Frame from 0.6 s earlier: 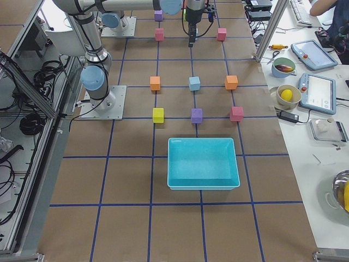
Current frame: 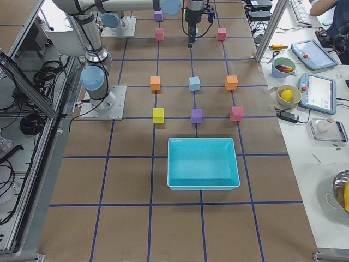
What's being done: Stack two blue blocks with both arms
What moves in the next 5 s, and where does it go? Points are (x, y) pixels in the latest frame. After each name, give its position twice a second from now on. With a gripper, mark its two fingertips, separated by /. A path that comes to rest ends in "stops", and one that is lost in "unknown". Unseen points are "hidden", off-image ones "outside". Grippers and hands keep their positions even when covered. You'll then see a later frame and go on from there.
light blue block: (194, 83) (194, 83) (194, 83) (194, 83) (194, 83) (194, 83) (194, 83) (193, 78) (189, 66) (185, 53) (182, 54)
light blue block: (194, 34) (194, 34) (194, 34) (194, 34) hidden hidden hidden (194, 34) hidden hidden (195, 23)
right gripper: (190, 48)/(190, 44) (192, 52)/(192, 48) (194, 56)/(194, 52) (196, 62)/(196, 58) (199, 74)/(199, 69) (200, 83)/(200, 78) (199, 87)/(198, 81) (196, 83)/(196, 78) (192, 70)/(192, 66) (188, 57)/(188, 53) (184, 58)/(184, 54)

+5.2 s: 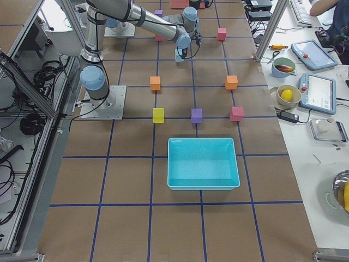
light blue block: (195, 23) hidden hidden hidden hidden (178, 43) (180, 46) (179, 48) stops
left gripper: (195, 26)/(195, 22) (193, 25)/(193, 21) (191, 24)/(191, 21) (187, 28)/(187, 25) (182, 36)/(182, 32) (178, 45)/(178, 42) (180, 48)/(180, 45) (179, 51)/(179, 47) (179, 53)/(179, 49) outside outside
right gripper: (183, 59)/(183, 55) (182, 60)/(182, 56) (183, 61)/(183, 56) (191, 58)/(191, 54) (194, 56)/(194, 52) (194, 55)/(194, 50) (190, 57)/(190, 52) (190, 52)/(190, 48) (191, 47)/(191, 44) stops

